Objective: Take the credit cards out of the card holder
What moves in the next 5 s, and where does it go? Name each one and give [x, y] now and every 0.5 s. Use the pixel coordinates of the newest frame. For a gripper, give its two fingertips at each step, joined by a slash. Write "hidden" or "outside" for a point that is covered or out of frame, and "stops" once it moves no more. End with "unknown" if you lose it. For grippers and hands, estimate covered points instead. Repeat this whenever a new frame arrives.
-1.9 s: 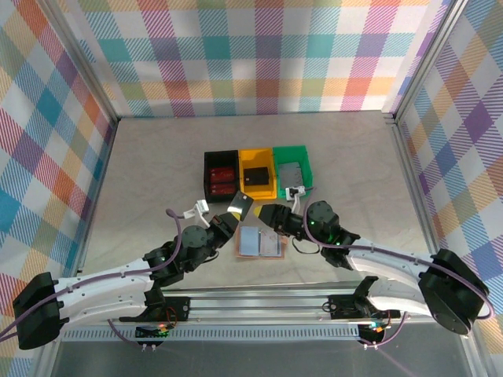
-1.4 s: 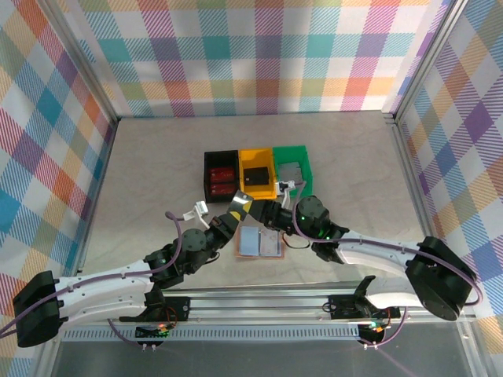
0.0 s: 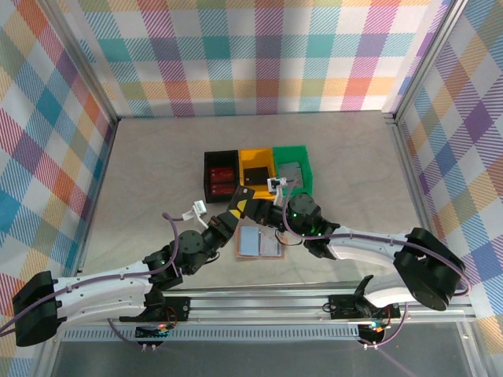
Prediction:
black credit card: [240, 202] [246, 205] [250, 217] [251, 240] [252, 243] [249, 236] [243, 225] [235, 213] stops
robot's left gripper: [238, 213]/[239, 213] [210, 214]/[224, 208] [214, 216]/[234, 217] [240, 221]/[250, 224] [247, 232]/[250, 234] [248, 236]/[248, 236] [234, 218]/[234, 218] [228, 206]/[228, 206] [233, 212]/[233, 212] [230, 212]/[230, 212] [228, 211]/[228, 211]
robot's right gripper: [239, 205]/[240, 205] [252, 195]/[252, 195] [255, 224]/[255, 224] [253, 243]/[253, 243] [253, 246]/[253, 246] [253, 246]/[253, 246] [268, 220]/[274, 214] [249, 229]/[255, 225] [241, 216]/[247, 213] [241, 214]/[245, 212] [242, 212]/[242, 212]

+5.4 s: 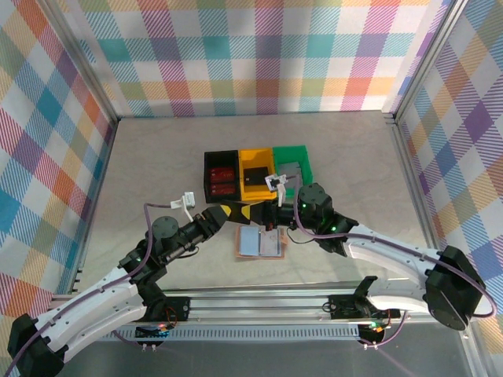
black credit card: [236, 212] [246, 191] [257, 168] [260, 162] [259, 166] [255, 175] [253, 180] [252, 182] [253, 181] stops
robot's left gripper: [224, 214]/[230, 209] [198, 206]/[222, 202] [196, 194]/[225, 195] [196, 191]/[225, 193] [196, 192]/[225, 195] [198, 192]/[227, 194] [198, 192]/[226, 194] [199, 192]/[227, 195] [199, 192]/[227, 195] [198, 193]/[227, 196] [211, 220]/[237, 216]
robot's right gripper: [243, 210]/[243, 210] [261, 167]/[261, 167] [259, 153]/[259, 153] [262, 161]/[262, 161] [258, 164]/[258, 164] [257, 170]/[257, 170] [254, 173]/[254, 173] [253, 177]/[253, 177] [248, 180]/[257, 181] [252, 166]/[267, 167] [267, 217]/[276, 217]

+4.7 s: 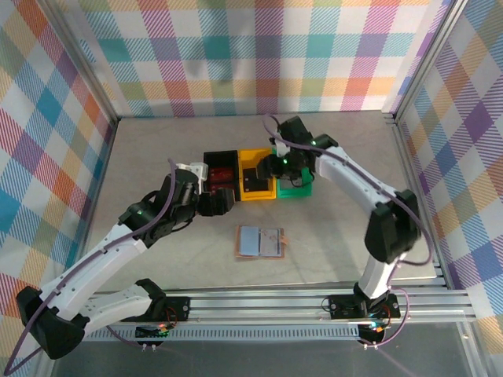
robot's left gripper: [201, 194]/[230, 195] [221, 227]/[247, 222] [241, 234]/[263, 227] [253, 236]/[269, 229] [255, 239]/[266, 234] [257, 242]/[266, 238] stops
robot's right gripper: [260, 175]/[275, 176] [272, 235]/[280, 235] [275, 236]/[280, 237] stops

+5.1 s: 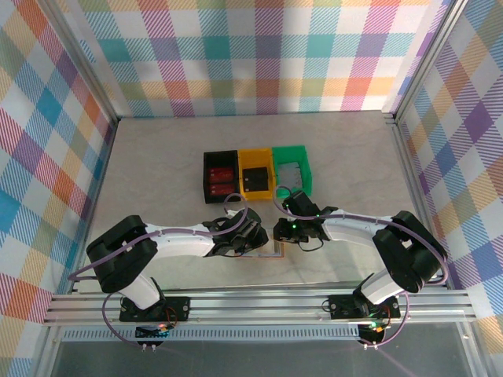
pale pink credit card: [266, 241] [265, 241] [265, 241] [264, 241] [263, 241] [260, 240] [258, 240] [248, 238] [243, 234] [253, 245] [257, 250]
robot's left gripper: [257, 242]/[264, 238] [255, 241]/[265, 237] [252, 240]/[260, 237] [254, 243]/[261, 241] [256, 242]/[259, 241] [257, 240]/[257, 240] [253, 238]/[253, 238] [245, 236]/[245, 236] [239, 231]/[239, 231] [251, 239]/[251, 239] [254, 245]/[254, 245]
robot's right gripper: [276, 237]/[279, 237] [276, 237]/[279, 237] [276, 237]/[279, 237] [275, 237]/[279, 237] [274, 236]/[278, 237] [273, 236]/[276, 237] [273, 236]/[276, 237] [274, 236]/[277, 237] [280, 228]/[292, 227] [284, 225]/[294, 219] [270, 243]/[275, 235]

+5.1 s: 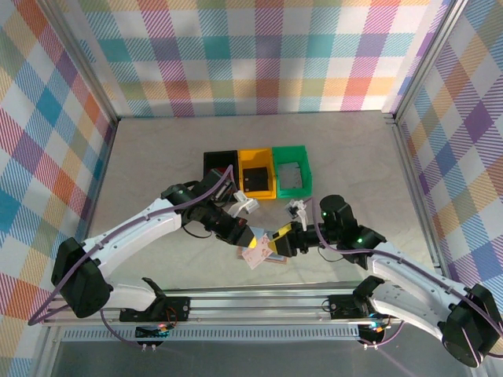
pale pink credit card: [258, 251] [257, 254] [255, 253] [270, 224] [296, 180] [292, 172] stops
robot's left gripper: [254, 245]/[254, 245] [255, 246]/[255, 246] [253, 246]/[256, 247] [226, 220]/[246, 232] [185, 202]/[214, 208] [180, 200]/[211, 205] [180, 200]/[211, 205] [181, 201]/[212, 205] stops
robot's right gripper: [269, 245]/[273, 237] [266, 251]/[267, 247] [267, 250]/[267, 250] [282, 220]/[282, 220] [303, 178]/[303, 178] [294, 170]/[294, 170] [289, 169]/[289, 169] [289, 172]/[289, 172] [287, 172]/[291, 174] [289, 168]/[297, 170] [289, 173]/[298, 175]

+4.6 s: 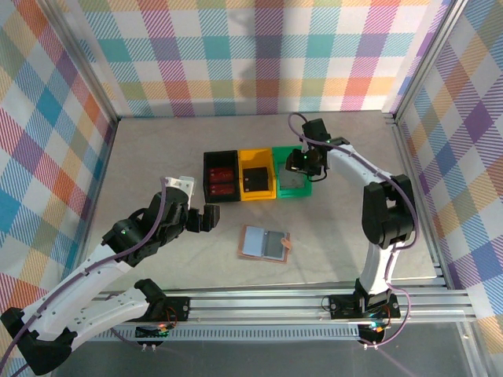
robot's left gripper: [183, 202]/[214, 207] [186, 203]/[216, 208] [205, 220]/[232, 221] [216, 238]/[243, 239] [220, 245]/[246, 247] [220, 249]/[246, 251] [221, 255]/[246, 258] [221, 256]/[246, 259] [221, 256]/[246, 259] [221, 255]/[246, 258] [213, 244]/[240, 248]
robot's right gripper: [290, 167]/[298, 170] [286, 186]/[294, 187] [278, 238]/[283, 238] [268, 252]/[273, 252] [276, 248]/[282, 249] [280, 246]/[285, 247] [281, 247]/[286, 248] [276, 245]/[281, 246] [272, 243]/[277, 244] [264, 242]/[269, 243] [254, 239]/[259, 240]

